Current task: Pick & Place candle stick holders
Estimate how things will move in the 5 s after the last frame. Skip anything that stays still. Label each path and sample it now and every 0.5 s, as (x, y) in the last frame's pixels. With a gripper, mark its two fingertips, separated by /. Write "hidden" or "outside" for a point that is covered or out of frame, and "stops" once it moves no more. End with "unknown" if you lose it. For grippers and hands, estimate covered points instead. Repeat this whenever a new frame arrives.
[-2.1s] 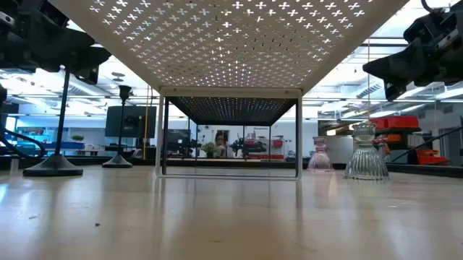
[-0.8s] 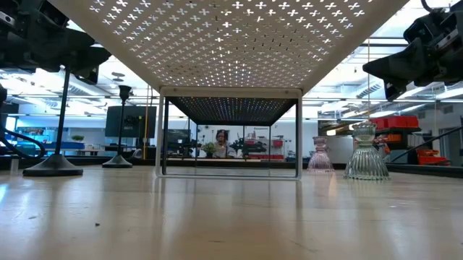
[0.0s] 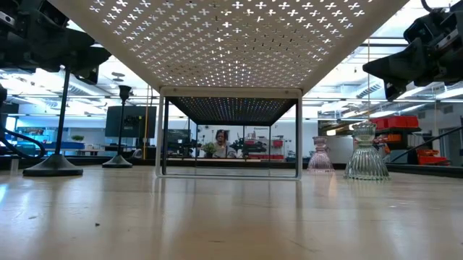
robot's left gripper: (120, 60)/(107, 50) (121, 61)/(108, 51) (125, 63)/(110, 49) (125, 48)/(107, 27) (120, 26)/(112, 8) (108, 52)/(117, 45) (105, 63)/(116, 58) (106, 72)/(121, 72) (102, 90)/(119, 91) (99, 102)/(117, 105) (99, 105)/(118, 109)
robot's right gripper: (364, 69)/(363, 70) (364, 69)/(363, 70) (364, 69)/(363, 70) (364, 69)/(363, 70) (364, 69)/(363, 70) (364, 69)/(363, 70) (364, 69)/(363, 70) (363, 59)/(363, 60) (363, 48)/(363, 48) stops

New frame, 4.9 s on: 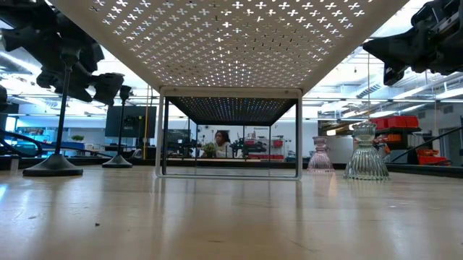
black metal candlestick holder: (121, 127) (121, 127) (127, 128) (130, 128) (133, 128) (133, 128) (121, 127) (122, 127) (122, 127) (126, 124) (130, 121)
robot's left gripper: (99, 104)/(118, 108) (108, 108)/(126, 112) (116, 121)/(132, 124) (109, 134)/(122, 139) (113, 127)/(126, 132) (131, 126)/(141, 127) (111, 135)/(119, 139) (124, 125)/(132, 126) (130, 116)/(137, 116) (140, 112)/(141, 112) (146, 105)/(147, 105)
robot's right gripper: (364, 47)/(363, 48) (365, 46)/(364, 47) (365, 46)/(364, 47) (365, 48)/(364, 48) (365, 48)/(364, 48) (365, 50)/(364, 51) (365, 50)/(364, 51) (365, 51)/(364, 52) (364, 57)/(364, 58) stops

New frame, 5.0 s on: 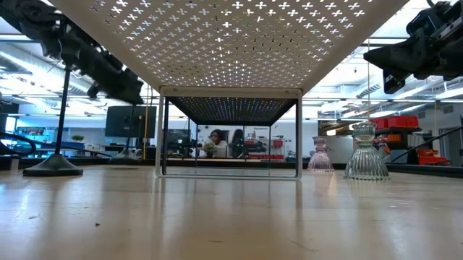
black metal candlestick holder: (130, 121) (135, 66) hidden hidden hidden hidden hidden hidden hidden hidden hidden
robot's left gripper: (146, 105)/(147, 105) (151, 44)/(151, 43) outside outside outside outside outside outside outside stops
robot's right gripper: (364, 58)/(364, 58) (364, 55)/(364, 55) (375, 26)/(374, 27) (375, 25)/(374, 26) (376, 9)/(375, 10) outside outside outside outside outside outside

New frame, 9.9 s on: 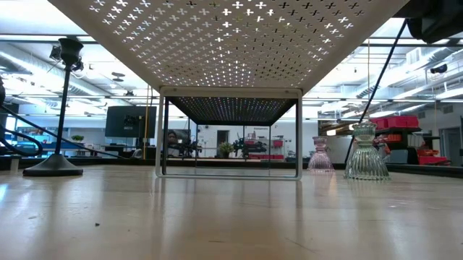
black metal candlestick holder: (61, 109) (61, 109) (61, 109) (61, 109) (61, 109) (61, 109) (61, 109) (61, 109) (61, 109) (61, 106) (69, 49)
robot's left gripper: outside outside outside outside (110, 11)/(112, 0) (77, 49)/(79, 43) (69, 78)/(69, 75) (82, 86)/(83, 83) (88, 95)/(90, 93) (90, 92)/(90, 92) (95, 39)/(95, 39)

